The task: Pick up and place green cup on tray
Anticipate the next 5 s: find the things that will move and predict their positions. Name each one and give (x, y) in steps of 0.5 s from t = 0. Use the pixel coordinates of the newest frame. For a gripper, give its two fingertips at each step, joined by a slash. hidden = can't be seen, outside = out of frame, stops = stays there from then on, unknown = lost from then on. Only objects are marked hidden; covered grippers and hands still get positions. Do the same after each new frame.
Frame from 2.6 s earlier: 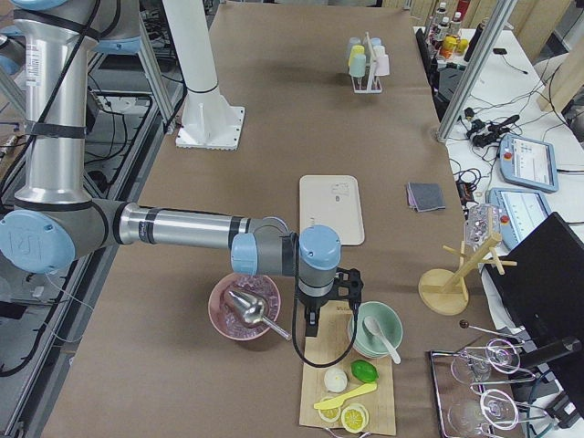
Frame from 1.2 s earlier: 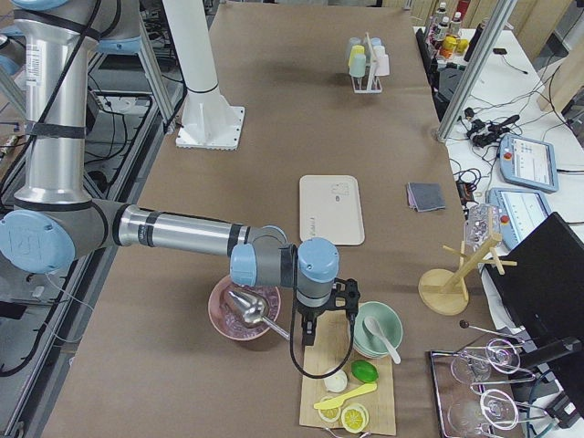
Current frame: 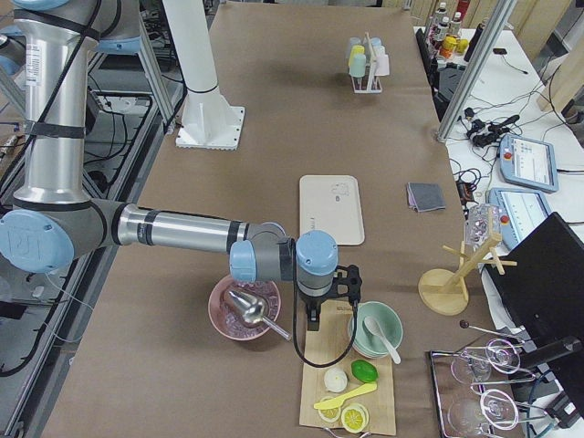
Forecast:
robot's left gripper: outside outside outside outside (323, 18)/(310, 30) (322, 34)/(304, 44) (324, 45)/(308, 52) (335, 55)/(322, 54) (341, 63)/(329, 58) (344, 69)/(334, 63) (350, 75)/(342, 67)
robot's right gripper: (314, 289)/(314, 321) (319, 264)/(321, 293) (334, 236)/(335, 262) (342, 230)/(343, 255) (341, 230)/(342, 251) (339, 236)/(339, 254) (337, 240)/(338, 255) (338, 240)/(339, 252) (339, 240)/(339, 250) (338, 241)/(338, 250) (338, 244)/(338, 245)

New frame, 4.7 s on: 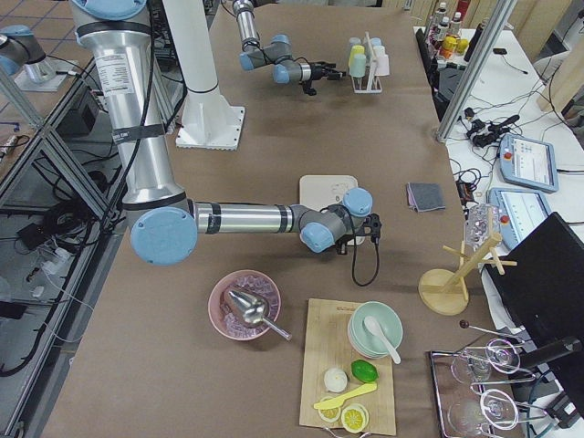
cream rectangular tray: (331, 210) (332, 208) (337, 184) (342, 157) (345, 133) (336, 128) (326, 122) (326, 124) stops
robot's left gripper: (346, 72)/(336, 64) (352, 75)/(344, 66) (356, 73)/(348, 64) (358, 71)/(350, 62) (359, 71)/(350, 62) (360, 67)/(356, 61) (360, 67)/(357, 62) (361, 71)/(353, 61) (363, 69)/(355, 59) (365, 66)/(359, 58) (366, 63)/(360, 56)
robot's right gripper: (338, 243)/(338, 248) (339, 242)/(339, 243) (348, 227)/(348, 228) (357, 193)/(357, 194) (345, 156)/(345, 157) (333, 146)/(333, 147) (331, 146)/(331, 147) (332, 147)/(332, 147) (333, 148)/(333, 148) (332, 150)/(333, 152) (338, 148)/(340, 164)

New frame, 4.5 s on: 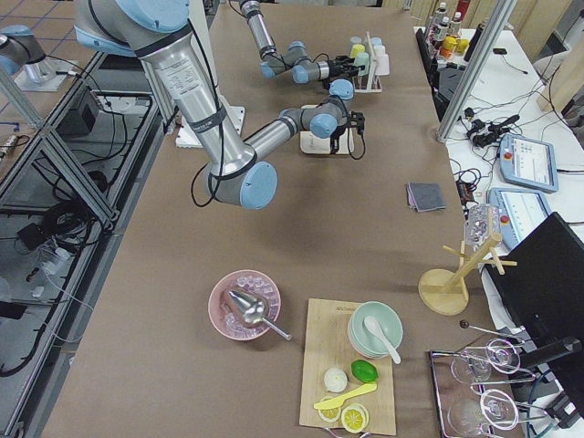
pale green cup: (361, 64) (362, 61) (362, 58) (360, 56) (357, 53) (355, 47) (353, 35) (358, 50) (364, 66) (369, 82) (356, 94)
robot's left gripper: (365, 66)/(359, 58) (366, 63)/(360, 56) (366, 61)/(361, 53) (364, 58)/(360, 50) (360, 56)/(356, 48) (356, 46)/(352, 39) (355, 36)/(352, 29) (361, 37)/(360, 34) (377, 42)/(376, 42) (376, 73)/(369, 83) (365, 93)/(353, 104)
robot's right gripper: (332, 150)/(333, 153) (339, 148)/(340, 165) (360, 172)/(365, 192) (347, 214)/(352, 237) (312, 253)/(315, 280) (296, 284)/(298, 315) (292, 292)/(294, 324) (294, 298)/(296, 330) (298, 299)/(301, 331) stops

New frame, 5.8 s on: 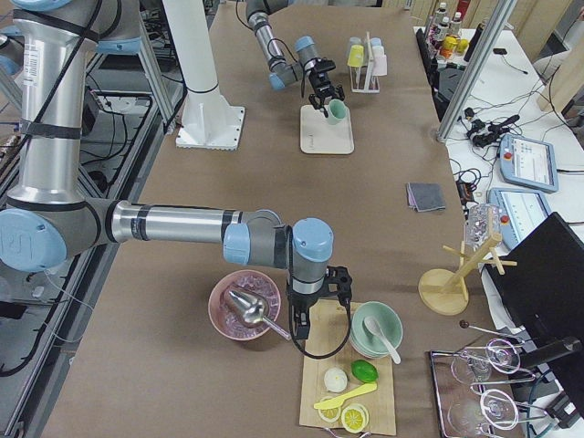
pale green cup: (336, 111) (331, 115) (325, 119) (325, 120) (329, 119) (330, 119) (328, 118) stops
robot's left gripper: (340, 113)/(327, 118) (330, 123)/(316, 127) (327, 124)/(313, 127) (328, 124)/(315, 126) (334, 120)/(321, 124) (335, 119)/(322, 123) (334, 116)/(320, 120) (334, 110)/(315, 115) (333, 103)/(314, 108) (336, 87)/(317, 92) (361, 67)/(344, 77)

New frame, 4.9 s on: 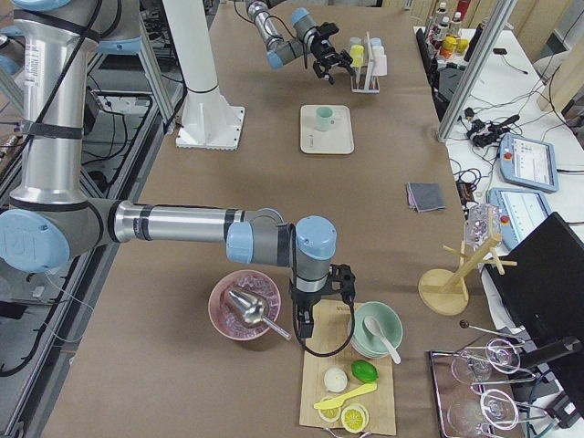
robot's left gripper: (357, 71)/(339, 80) (393, 38)/(380, 53) outside/(391, 11) outside outside outside outside stops

